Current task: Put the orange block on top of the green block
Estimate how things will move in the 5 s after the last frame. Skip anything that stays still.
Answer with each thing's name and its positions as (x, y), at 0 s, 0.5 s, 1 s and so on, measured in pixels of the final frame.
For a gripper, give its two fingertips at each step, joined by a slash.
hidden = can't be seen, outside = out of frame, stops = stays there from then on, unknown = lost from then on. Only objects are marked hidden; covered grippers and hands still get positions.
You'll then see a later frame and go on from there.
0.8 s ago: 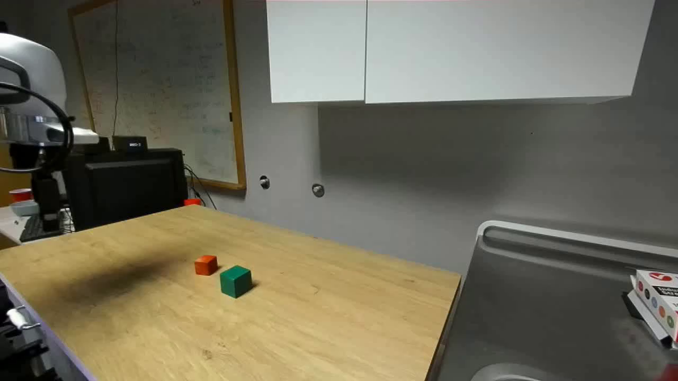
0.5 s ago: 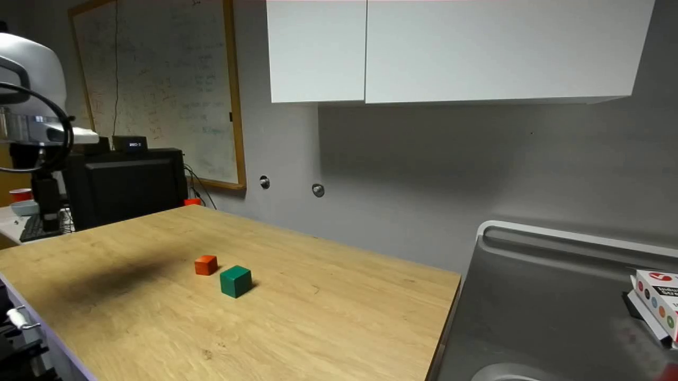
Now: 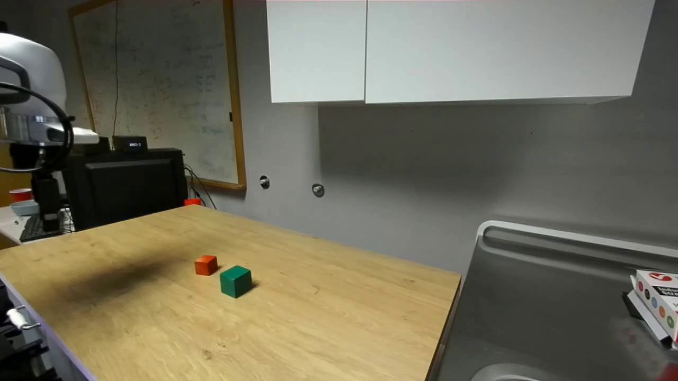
orange block: (206, 265) (206, 265) (206, 265) (206, 265) (206, 265) (207, 264) (213, 261) (219, 259) stops
gripper: (51, 229)/(47, 219) (74, 230)/(71, 218) (143, 230)/(138, 218) (186, 240)/(180, 228) (213, 258)/(207, 245) (211, 277)/(206, 264) (212, 268)/(208, 260) (222, 265)/(219, 256) (228, 272)/(228, 260) (228, 262)/(230, 250) (225, 270)/(229, 256)

